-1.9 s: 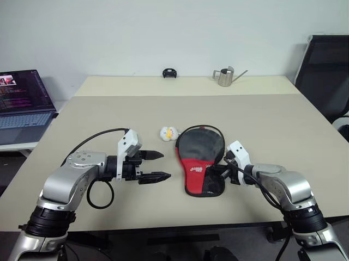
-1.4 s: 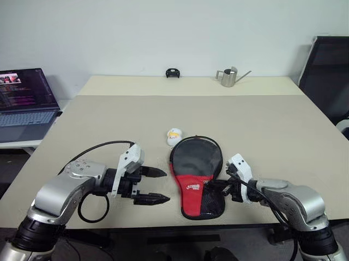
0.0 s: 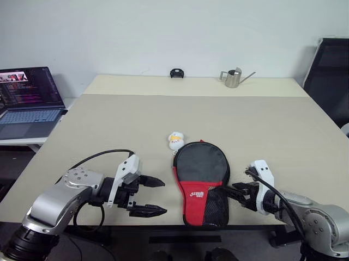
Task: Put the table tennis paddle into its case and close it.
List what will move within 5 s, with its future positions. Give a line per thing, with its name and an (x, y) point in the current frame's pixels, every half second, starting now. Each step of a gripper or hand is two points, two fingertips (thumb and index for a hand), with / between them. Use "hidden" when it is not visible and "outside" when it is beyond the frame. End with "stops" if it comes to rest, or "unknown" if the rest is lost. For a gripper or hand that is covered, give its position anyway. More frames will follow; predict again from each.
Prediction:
white plush keychain: (176, 141) (175, 141) (175, 140) (175, 141) (176, 140) (179, 140) (176, 141) (169, 144) (174, 140) (182, 136) hidden
left gripper: (165, 184)/(167, 211) (165, 173)/(170, 196) (153, 151)/(165, 166) (151, 138)/(166, 148) (166, 133)/(181, 142) (176, 135)/(188, 143) (175, 139)/(184, 145) (169, 142)/(176, 147) (174, 139)/(180, 144) (181, 135)/(187, 140) (190, 134)/(196, 138)
right gripper: (221, 185)/(214, 188) (227, 164)/(214, 175) (206, 154)/(194, 169) (201, 158)/(188, 172) (197, 160)/(184, 174) (196, 159)/(182, 173) (198, 158)/(184, 171) (198, 159)/(184, 172) (195, 160)/(182, 174) (197, 162)/(183, 176) (200, 166)/(186, 179)

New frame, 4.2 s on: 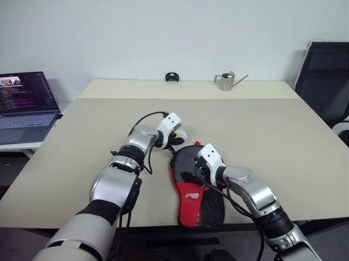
red and black paddle case: (198, 185) (201, 185) (203, 186) (204, 187) (203, 187) (201, 186) (202, 187) (205, 190) (208, 189) stops
white plush keychain: (179, 136) (184, 136) hidden hidden (209, 141) (207, 141) (209, 140) (213, 140) stops
white VR controller: hidden hidden hidden (38, 136) (19, 136) hidden hidden hidden hidden hidden hidden
left gripper: (179, 136)/(185, 140) (183, 135)/(189, 139) (195, 134)/(200, 138) (205, 138)/(210, 142) (207, 139)/(212, 143) (201, 135)/(213, 146) (184, 118)/(196, 127) (179, 134)/(189, 151) (199, 150)/(207, 171) (209, 157)/(217, 177) (210, 158)/(218, 177)
right gripper: (195, 160)/(181, 174) (198, 163)/(184, 177) (201, 168)/(187, 181) (202, 171)/(188, 184) (201, 171)/(187, 184) (196, 167)/(183, 180) (202, 166)/(189, 178) (216, 166)/(203, 179) (235, 163)/(221, 174) (242, 146)/(229, 154) (224, 137)/(213, 142)
human hand: outside outside outside (54, 119)/(65, 133) (31, 118)/(47, 134) outside outside outside outside outside outside

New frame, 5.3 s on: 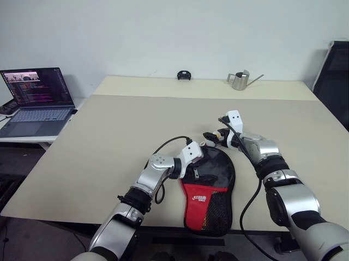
red and black paddle case: (208, 189) (208, 189) (208, 189) (209, 189) (211, 190) (212, 190) (213, 191) stops
white plush keychain: (214, 139) (214, 140) (214, 141) (225, 139) (242, 149) (257, 176) (264, 208) (259, 252) (236, 256) (232, 254) (221, 257)
left gripper: (210, 158)/(218, 178) (210, 158)/(218, 178) (210, 158)/(218, 178) (211, 159)/(219, 178) (212, 159)/(220, 179) (214, 161)/(222, 180) (216, 163)/(223, 183) (218, 165)/(225, 185) stops
right gripper: (213, 132)/(203, 134) (210, 134)/(203, 137) (209, 135)/(205, 137) (219, 132)/(215, 133) (236, 142)/(232, 144) (249, 170)/(245, 172) (254, 202)/(250, 205) (248, 248)/(244, 252) (228, 257)/(224, 260) (224, 248)/(219, 260) (224, 220)/(220, 237)

